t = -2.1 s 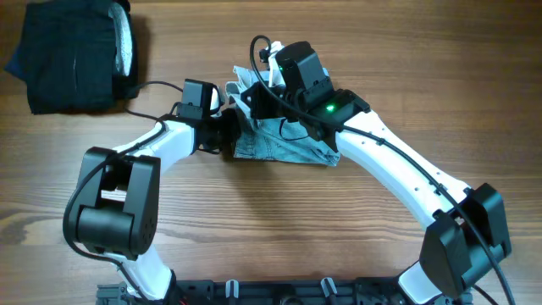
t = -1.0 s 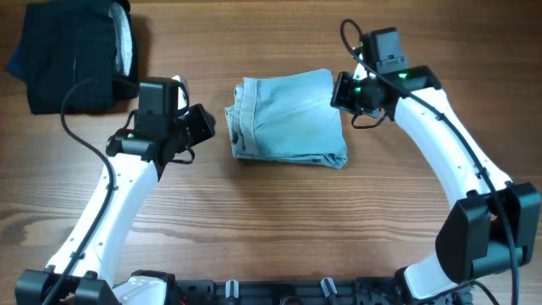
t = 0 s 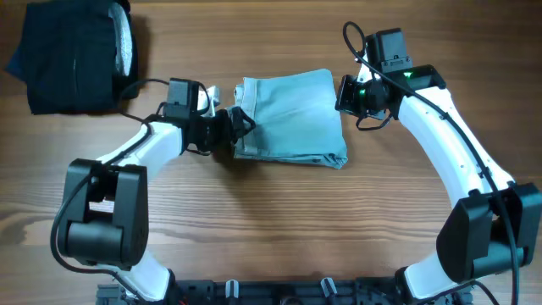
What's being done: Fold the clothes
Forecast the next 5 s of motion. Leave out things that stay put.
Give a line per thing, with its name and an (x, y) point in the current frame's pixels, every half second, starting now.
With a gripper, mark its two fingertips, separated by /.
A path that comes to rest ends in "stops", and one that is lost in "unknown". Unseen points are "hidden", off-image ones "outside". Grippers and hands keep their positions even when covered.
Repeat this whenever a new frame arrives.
light blue denim shorts: (289, 118) (289, 118) (289, 118) (289, 118) (288, 117) (287, 116) (128, 52) (69, 36) (65, 36) stops
robot's left gripper: (227, 136)/(255, 125) (235, 137)/(263, 127) (230, 135)/(257, 124) (233, 131)/(260, 121) (242, 127)/(268, 119) (252, 128)/(254, 127) (122, 43)/(123, 42) (40, 29)/(40, 27) (35, 1)/outside (74, 81)/(75, 55) (32, 104)/(56, 74)
robot's right gripper: (340, 103)/(341, 103) (338, 103)/(338, 103) (343, 99)/(343, 99) (344, 107)/(345, 107) (315, 106)/(315, 106) (318, 116)/(318, 116) (342, 101)/(342, 101) (343, 106)/(343, 106) (343, 106)/(343, 106) (342, 104)/(343, 104) (359, 103)/(359, 103)

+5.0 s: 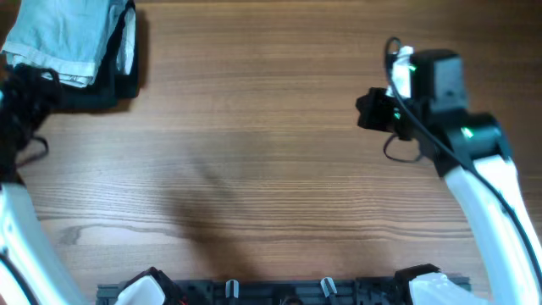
robot's left gripper: (32, 104)/(56, 74) (104, 134)/(152, 129) (112, 142)/(159, 136) (130, 167)/(185, 179) (151, 168)/(198, 181) (170, 169)/(208, 178) stops
robot's right gripper: (359, 103)/(359, 103) (366, 132)/(411, 129) (352, 129)/(396, 130) (332, 124)/(372, 130) (324, 107)/(362, 113) (324, 107)/(361, 113) (324, 107)/(361, 113) (325, 107)/(363, 112) (349, 116)/(392, 118) (362, 162)/(402, 160) (361, 170)/(399, 168)

